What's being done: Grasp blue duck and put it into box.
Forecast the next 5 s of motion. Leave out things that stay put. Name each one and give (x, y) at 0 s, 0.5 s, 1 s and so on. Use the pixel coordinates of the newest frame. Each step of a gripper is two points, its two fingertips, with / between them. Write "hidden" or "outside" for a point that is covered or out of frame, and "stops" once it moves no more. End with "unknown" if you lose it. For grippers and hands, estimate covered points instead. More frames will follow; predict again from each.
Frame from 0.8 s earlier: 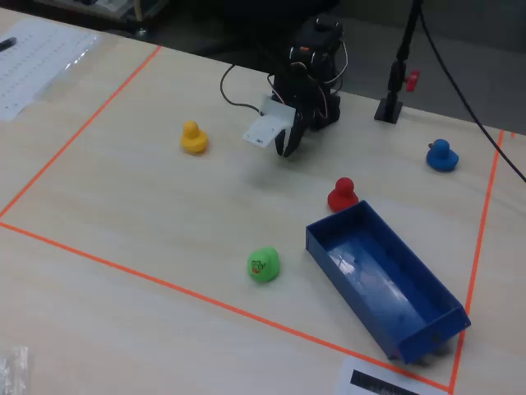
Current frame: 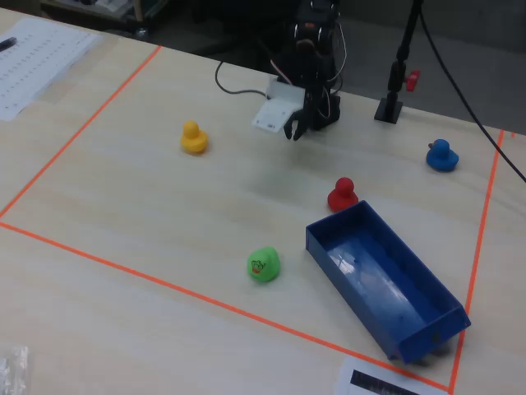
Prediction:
gripper: (290, 143)/(290, 143) (351, 116)/(376, 117) (429, 115)/(465, 108) (436, 139)/(470, 132) (436, 132)/(472, 125) (413, 151)/(447, 148) (412, 141)/(446, 137) (410, 151)/(446, 148) (417, 150)/(454, 147) (417, 154)/(453, 151) (421, 158)/(430, 158)

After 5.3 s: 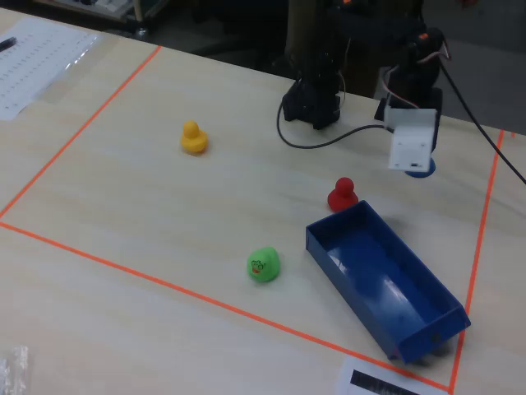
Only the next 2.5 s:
blue rubber duck: (420, 162) (366, 220) (357, 233) (356, 239) stops
gripper: (410, 160)/(418, 161) (347, 223)/(353, 225) (353, 196)/(398, 206) (297, 150)/(297, 150) (292, 159)/(292, 159) (290, 159)/(293, 159)

